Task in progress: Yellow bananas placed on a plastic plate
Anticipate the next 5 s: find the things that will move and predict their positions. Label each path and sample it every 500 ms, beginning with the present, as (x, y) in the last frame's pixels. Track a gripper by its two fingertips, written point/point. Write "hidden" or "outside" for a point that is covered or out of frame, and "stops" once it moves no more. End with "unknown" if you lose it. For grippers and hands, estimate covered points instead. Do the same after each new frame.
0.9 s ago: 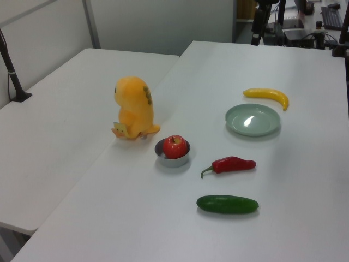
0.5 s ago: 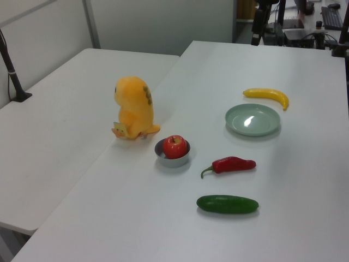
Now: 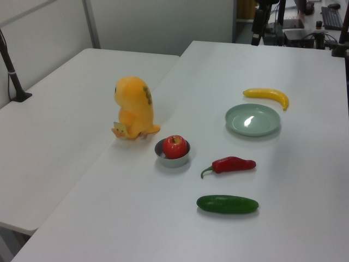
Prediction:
yellow banana: (268, 96) (268, 96) (268, 96) (268, 96) (268, 96) (269, 95) (268, 94) (267, 80) (263, 75) (257, 91) (253, 107)
gripper: (261, 37)/(255, 45) (269, 50)/(263, 60) (279, 56)/(270, 65) (275, 67)/(265, 77) (275, 80)/(265, 90) (275, 90)/(268, 99) (273, 93)/(270, 97) (271, 79)/(268, 83) (268, 75)/(265, 78) (262, 91)/(259, 94) (258, 105)/(254, 109)

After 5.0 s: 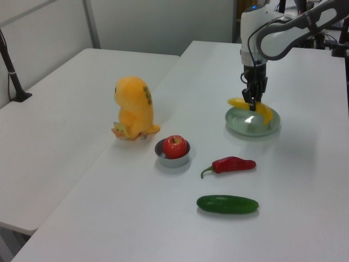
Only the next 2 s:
yellow banana: (253, 108) (252, 115) stops
gripper: (258, 105)/(253, 109) (261, 101)/(250, 111) (260, 70)/(246, 79) (266, 42)/(251, 48) (273, 39)/(259, 45)

